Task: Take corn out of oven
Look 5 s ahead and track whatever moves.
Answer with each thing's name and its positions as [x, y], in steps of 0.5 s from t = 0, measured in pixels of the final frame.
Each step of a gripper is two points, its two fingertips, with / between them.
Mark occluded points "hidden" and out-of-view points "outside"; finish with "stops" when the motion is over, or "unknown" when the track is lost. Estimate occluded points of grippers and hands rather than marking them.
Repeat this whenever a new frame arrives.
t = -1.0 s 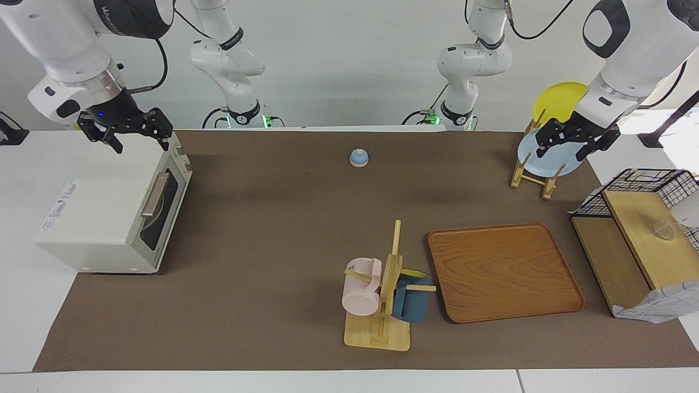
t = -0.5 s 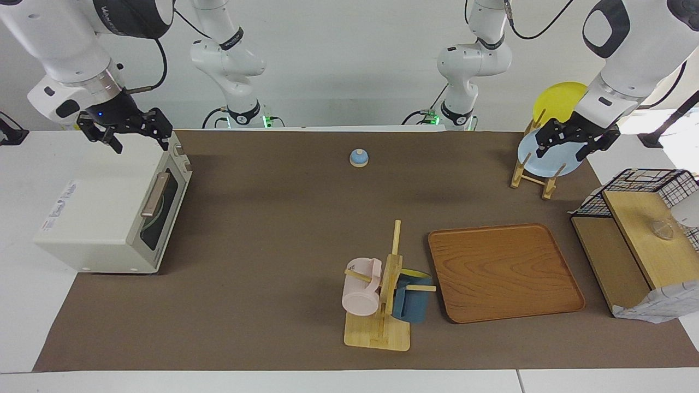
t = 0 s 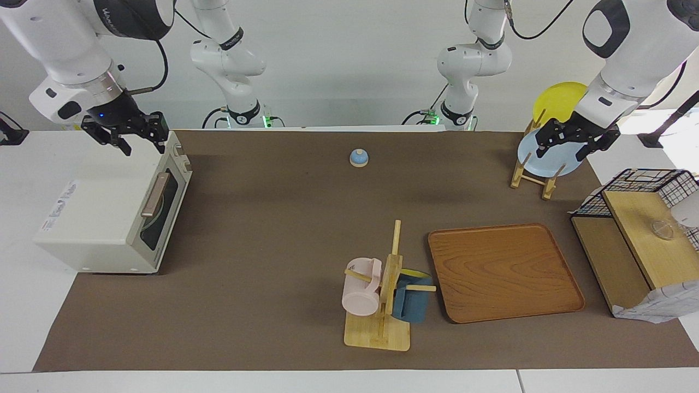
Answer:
toaster oven door: [161, 210] [161, 210] [161, 210] [161, 210] [164, 209] [189, 218] [197, 224] stops
pale green plate: hidden hidden hidden hidden hidden [149, 211] [154, 214] [155, 214] [161, 215] [159, 216] [167, 217]
yellow corn cob: hidden hidden hidden hidden hidden [150, 206] [160, 208] [161, 209] [162, 210] [161, 210] [168, 212]
robot's right gripper: [129, 152]/[161, 150] [148, 166]/[148, 166] [156, 189]/[157, 189] [154, 192]/[155, 192] [161, 195]/[162, 195] [218, 228]/[218, 228] [227, 240]/[228, 240] [214, 226]/[230, 227] [184, 210]/[202, 214] [186, 218]/[198, 221] [199, 213]/[200, 213]

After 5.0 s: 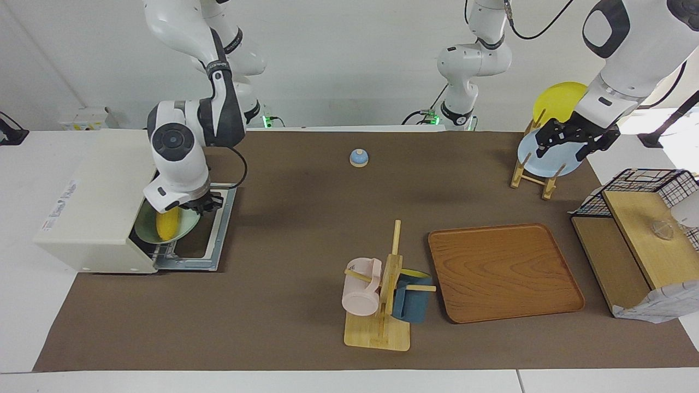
toaster oven door: [198, 225] [198, 225] [198, 225] [198, 225] [198, 225] [198, 225] [197, 225] [194, 221] [172, 213] [161, 210] [161, 210]
pale green plate: [167, 217] [262, 212] [354, 221] [360, 224] stops
yellow corn cob: [168, 212] [259, 208] [352, 216] [362, 222] [362, 222] [362, 222] [375, 228] [467, 252] [502, 263] [511, 266] [509, 266]
robot's left gripper: [541, 155]/[578, 158] [541, 155]/[578, 158] [544, 154]/[580, 156] [519, 164]/[554, 167] [378, 198]/[408, 198] [354, 222]/[382, 222] [364, 230]/[380, 229] [468, 254]/[486, 252] [495, 266]/[512, 266] [510, 263]/[542, 261] [557, 177]/[593, 171]
robot's right gripper: [200, 213]/[200, 213] [294, 210]/[294, 210] [382, 221]/[383, 221] [382, 221]/[396, 224] [275, 238]/[277, 238] [242, 239]/[242, 239] [232, 235]/[232, 235] [224, 227]/[224, 227] [176, 202]/[176, 202] [153, 191]/[167, 190] [117, 148]/[160, 147]

